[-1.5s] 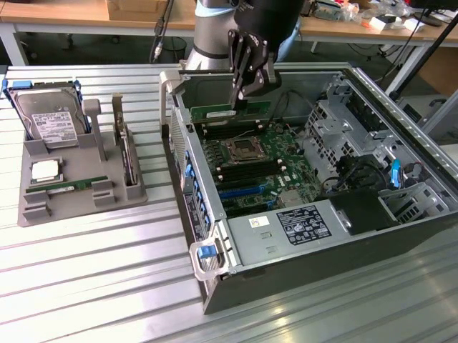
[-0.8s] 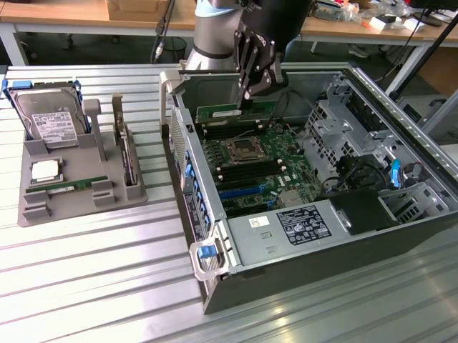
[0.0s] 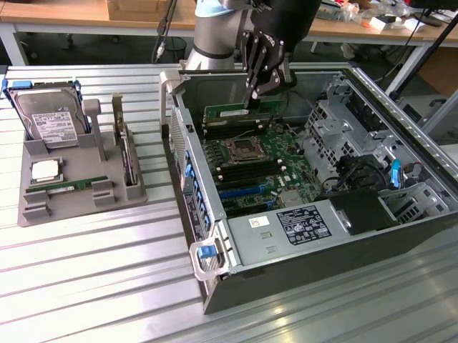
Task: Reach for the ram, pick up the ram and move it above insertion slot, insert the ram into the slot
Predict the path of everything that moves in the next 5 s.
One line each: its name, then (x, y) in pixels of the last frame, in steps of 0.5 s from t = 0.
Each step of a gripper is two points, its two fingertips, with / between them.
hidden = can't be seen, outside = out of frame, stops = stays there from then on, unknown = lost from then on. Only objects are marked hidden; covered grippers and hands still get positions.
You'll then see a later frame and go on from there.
green RAM stick: (243, 111) (246, 110) (249, 110) (254, 110) (259, 109) (263, 109) (267, 109) (269, 109) (272, 109) (275, 109) (280, 108)
gripper: (251, 106)/(251, 107) (254, 106)/(254, 107) (256, 106)/(257, 107) (260, 105)/(261, 106) (266, 105)/(266, 106) (270, 105)/(271, 106) (274, 104)/(274, 105) (277, 104)/(277, 105) (279, 104)/(280, 105) (282, 104)/(283, 105) (287, 104)/(287, 104)

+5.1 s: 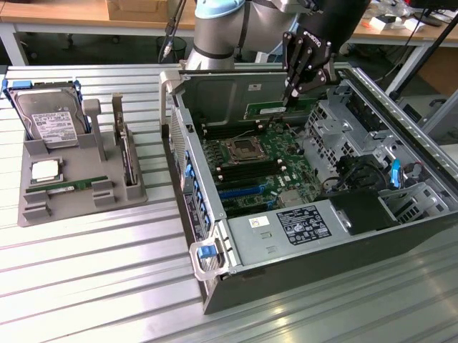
green RAM stick: (281, 108) (285, 108) (290, 108) (294, 107) (299, 107) (303, 106) (309, 106) (314, 106) (320, 105) (328, 105) (329, 105)
gripper: (288, 104)/(288, 104) (293, 103)/(293, 104) (297, 103)/(298, 104) (302, 103)/(302, 103) (306, 102)/(307, 103) (311, 102)/(311, 103) (316, 102)/(317, 102) (322, 101)/(322, 102) (329, 101)/(330, 101) (337, 100)/(337, 101) (340, 100)/(340, 101)

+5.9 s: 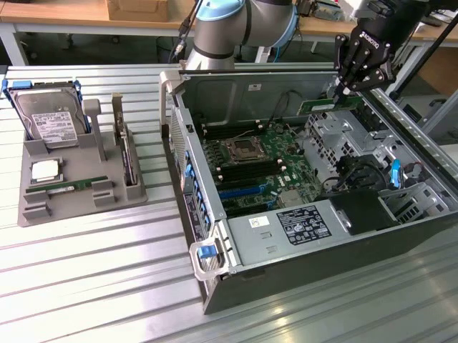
green RAM stick: (330, 105) (327, 106) (324, 107) (321, 108) (319, 108) (318, 109) (317, 109) (317, 110) (315, 111) (313, 112) (311, 114)
gripper: (336, 101)/(336, 101) (331, 102)/(332, 102) (329, 102)/(330, 103) (327, 103)/(327, 104) (325, 104)/(326, 104) (324, 104)/(325, 105) (324, 105)/(325, 105) (323, 105)/(324, 106) (322, 106)/(322, 107) (320, 107)/(320, 108) (317, 109)/(318, 110)

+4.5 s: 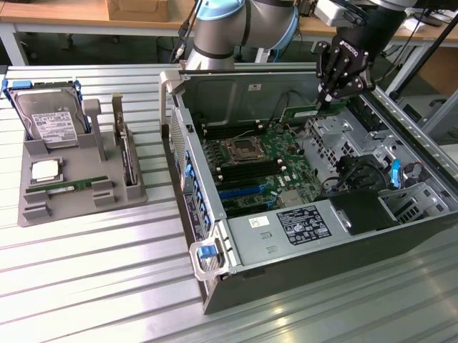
green RAM stick: (313, 112) (311, 114) (309, 115) (308, 116) (306, 118) (304, 119) (303, 120) (301, 120) (299, 121) stops
gripper: (320, 107)/(320, 108) (317, 109)/(318, 110) (314, 111)/(315, 112) (313, 112)/(314, 113) (312, 113)/(312, 114) (310, 114)/(310, 115) (309, 115)/(309, 115) (307, 116)/(308, 116) (305, 117)/(306, 117) stops

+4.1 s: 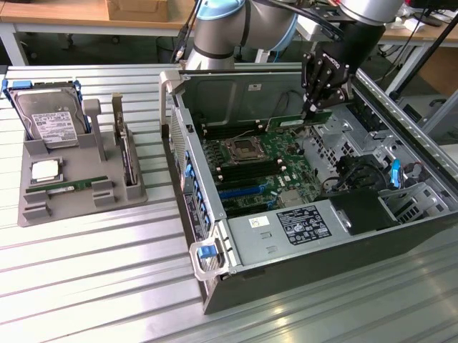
green RAM stick: (299, 121) (298, 122) (297, 123) (296, 124) (294, 125) (293, 126) (292, 127) (291, 128) (290, 129) stops
gripper: (305, 117)/(306, 118) (303, 118)/(304, 119) (302, 119)/(303, 120) (301, 120)/(302, 120) (300, 120)/(301, 121) (300, 121)/(300, 122) (299, 122)/(299, 123) (297, 123)/(298, 124) (296, 124)/(297, 125) stops

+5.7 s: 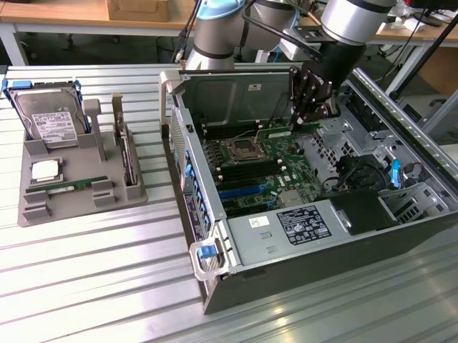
green RAM stick: (287, 132) (286, 133) (285, 134) (284, 136) (283, 137) (283, 138) (282, 139) (282, 140) stops
gripper: (293, 128)/(294, 129) (292, 130)/(293, 130) (291, 131)/(292, 132) (290, 132)/(291, 133) (290, 133)/(290, 134) (289, 134)/(290, 135) (289, 135)/(289, 136) (289, 136)/(289, 137) stops

